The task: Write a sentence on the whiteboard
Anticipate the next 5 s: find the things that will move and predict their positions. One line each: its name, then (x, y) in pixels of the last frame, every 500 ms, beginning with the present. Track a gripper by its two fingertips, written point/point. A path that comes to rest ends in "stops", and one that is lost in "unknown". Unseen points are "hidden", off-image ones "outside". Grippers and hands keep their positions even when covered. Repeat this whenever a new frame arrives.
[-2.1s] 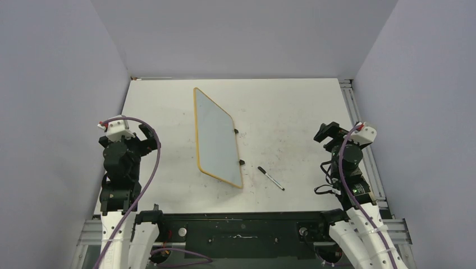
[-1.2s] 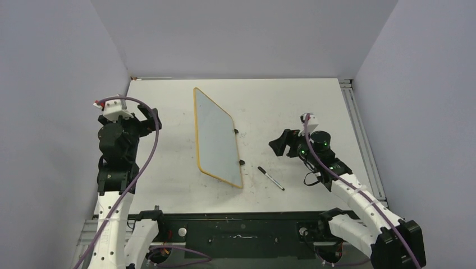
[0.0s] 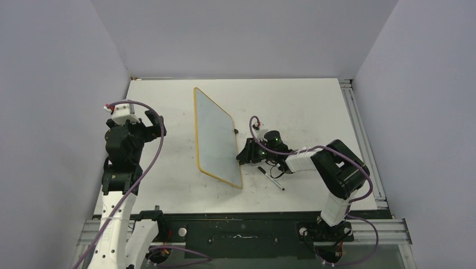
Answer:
yellow-framed whiteboard: (218, 140) (215, 141) (205, 151) (205, 152) (205, 152) (205, 152) (205, 152) (205, 152) (204, 152) (203, 152) (208, 152)
robot's right gripper: (237, 157)/(241, 156) (235, 161)/(239, 160) (224, 178)/(227, 177) (234, 168)/(242, 163) (256, 151)/(266, 147) (250, 148)/(260, 143) (241, 155)/(248, 148) (238, 152)/(244, 145) (235, 151)/(239, 147) (238, 151)/(241, 148) (248, 157)/(251, 155)

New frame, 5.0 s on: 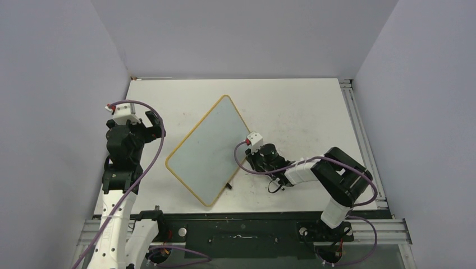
yellow-framed whiteboard: (209, 152) (221, 145) (233, 138) (238, 135) (237, 133) stops
robot's left gripper: (135, 123)/(160, 118) (133, 124)/(158, 118) (133, 124)/(158, 118) (132, 124)/(157, 118) (132, 124)/(157, 118) (132, 124)/(157, 118) (133, 124)/(158, 118) (138, 124)/(163, 119) (144, 124)/(168, 121) (147, 124)/(171, 122) (154, 124)/(178, 124)
robot's right gripper: (248, 157)/(251, 155) (258, 157)/(262, 156) (268, 157)/(272, 156) (269, 159)/(274, 159) (265, 162)/(270, 162) (257, 163)/(266, 164) (254, 161)/(272, 163) (266, 169)/(283, 167) (268, 182)/(280, 180) (264, 186)/(273, 183) (265, 184)/(269, 183)

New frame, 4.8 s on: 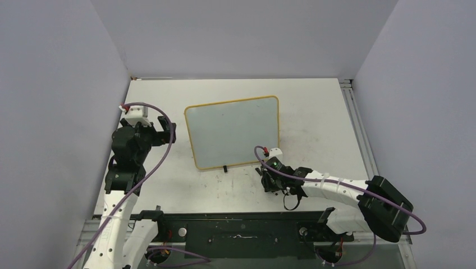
white marker pen: (267, 182) (266, 183) (254, 180) (256, 202) (254, 206) (255, 199) (257, 185) (257, 187) (257, 189) (258, 189) (260, 178)
black marker cap: (259, 172) (260, 171) (243, 169) (242, 194) hidden hidden hidden hidden hidden hidden hidden
robot's left gripper: (150, 124)/(174, 123) (163, 124)/(187, 129) (219, 155)/(230, 178) (234, 184)/(236, 207) (237, 197)/(237, 207) (237, 199)/(237, 203) (234, 190)/(235, 193) (235, 193)/(235, 197) (235, 193)/(235, 197) (237, 193)/(237, 197) (240, 179)/(241, 182)
robot's right gripper: (265, 185)/(271, 183) (265, 184)/(268, 183) (254, 182)/(256, 181) (254, 203)/(256, 201) (252, 207)/(253, 205) (252, 197)/(255, 193) (252, 193)/(259, 185) (247, 189)/(252, 185) (248, 195)/(250, 193) (249, 192)/(250, 191) (252, 179)/(254, 177)

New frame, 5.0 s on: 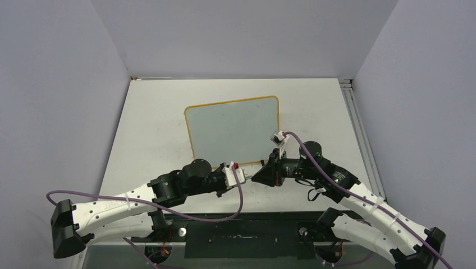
white marker pen: (260, 178) (269, 168) (277, 158) (281, 146) (279, 151) (281, 151) (283, 150) (285, 149) (277, 149) (269, 147) (262, 150)
robot's left gripper: (240, 177)/(241, 181) (221, 174)/(223, 177) (226, 178)/(228, 180) (221, 191)/(223, 192) (222, 194)/(225, 195) (220, 192)/(230, 197) (217, 178)/(231, 185) (199, 148)/(216, 153) (171, 122)/(186, 123) (177, 113)/(188, 116) (185, 112)/(189, 113)
robot's right gripper: (253, 178)/(254, 175) (263, 172)/(265, 169) (274, 159)/(277, 157) (278, 146)/(282, 145) (276, 151)/(280, 150) (278, 151)/(281, 150) (282, 150)/(285, 149) (283, 149)/(287, 148) (276, 151)/(279, 149) (268, 149)/(270, 147) (261, 152)/(264, 150)

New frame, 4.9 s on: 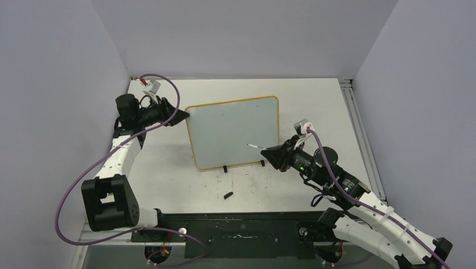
white marker pen: (263, 149) (260, 152) (260, 152) (253, 152) (250, 152) (242, 148) (230, 141) (217, 137) (213, 136) (211, 133) (209, 132)
robot's left gripper: (184, 112)/(189, 113) (188, 117)/(190, 117) (193, 123)/(193, 123) (194, 126)/(194, 127) (190, 129)/(191, 129) (188, 129)/(192, 131) (190, 130)/(194, 132) (194, 131)/(195, 131) stops
robot's right gripper: (262, 151)/(264, 149) (260, 153)/(262, 151) (259, 153)/(262, 152) (252, 153)/(255, 151) (250, 154)/(253, 152) (243, 149)/(246, 148) (229, 144)/(232, 142) (216, 137)/(219, 135) (211, 137)/(214, 135) (208, 133)/(211, 131) (207, 133)/(210, 131)

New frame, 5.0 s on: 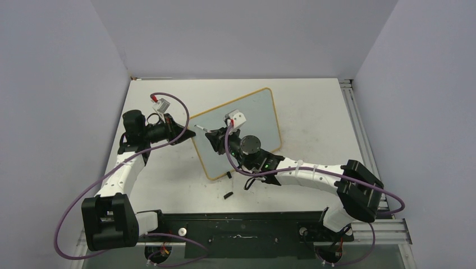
white marker pen: (209, 132) (212, 129) (217, 131) (213, 134) (211, 133) (211, 134) (214, 141) (214, 148) (213, 146) (219, 133) (219, 134)
robot's right gripper: (207, 133)/(210, 131) (211, 129)/(214, 128) (214, 131)/(218, 130) (211, 134)/(214, 132) (208, 133)/(211, 131) (208, 133)/(212, 131) (213, 143)/(216, 141) (212, 150)/(215, 148) (210, 149)/(213, 147) (216, 137)/(219, 135) (217, 136)/(220, 134)

